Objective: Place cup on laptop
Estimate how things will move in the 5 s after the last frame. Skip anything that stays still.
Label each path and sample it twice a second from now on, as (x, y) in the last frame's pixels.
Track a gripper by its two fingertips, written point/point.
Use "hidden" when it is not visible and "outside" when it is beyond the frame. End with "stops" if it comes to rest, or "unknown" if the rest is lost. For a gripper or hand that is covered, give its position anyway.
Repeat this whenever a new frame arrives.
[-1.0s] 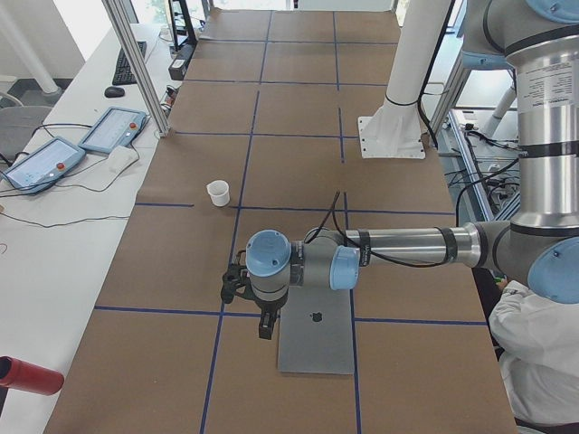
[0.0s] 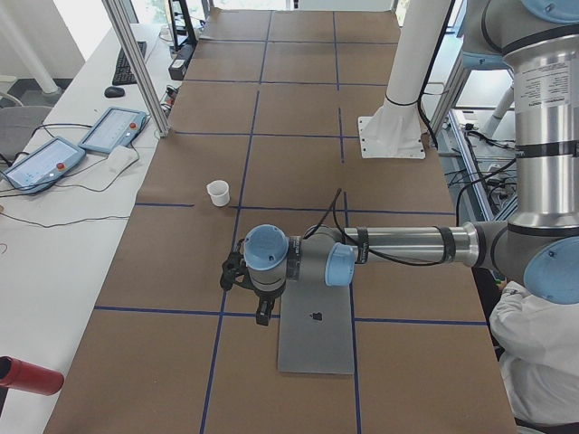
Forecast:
white cup: (218, 193) (218, 193) (218, 193) (218, 193) (219, 192) (224, 191) (232, 204) (240, 218) (251, 234) (307, 289) (315, 303)
robot gripper: (262, 325)/(265, 316) (229, 265)/(232, 257) (196, 205)/(200, 199) (197, 194)/(200, 189) (204, 194)/(207, 190) (209, 193)/(211, 190) (216, 207)/(218, 204) (223, 221)/(225, 217) (233, 237)/(235, 234) (286, 299)/(288, 293) (294, 315)/(295, 309)

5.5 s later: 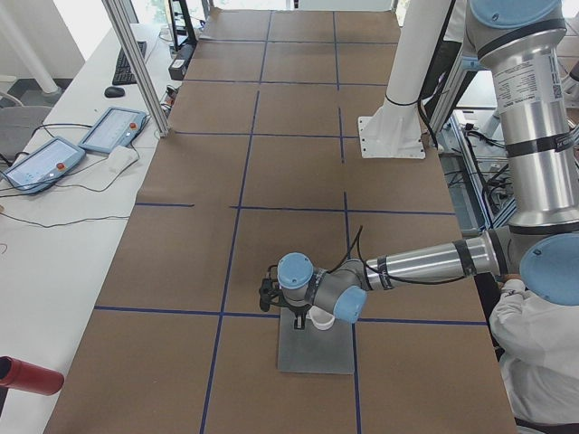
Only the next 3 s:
robot gripper: (299, 329)/(300, 323) (294, 326)/(296, 317) (286, 326)/(288, 317) (277, 327)/(280, 317) (271, 325)/(274, 315) (268, 319)/(270, 309) (265, 315)/(268, 305)

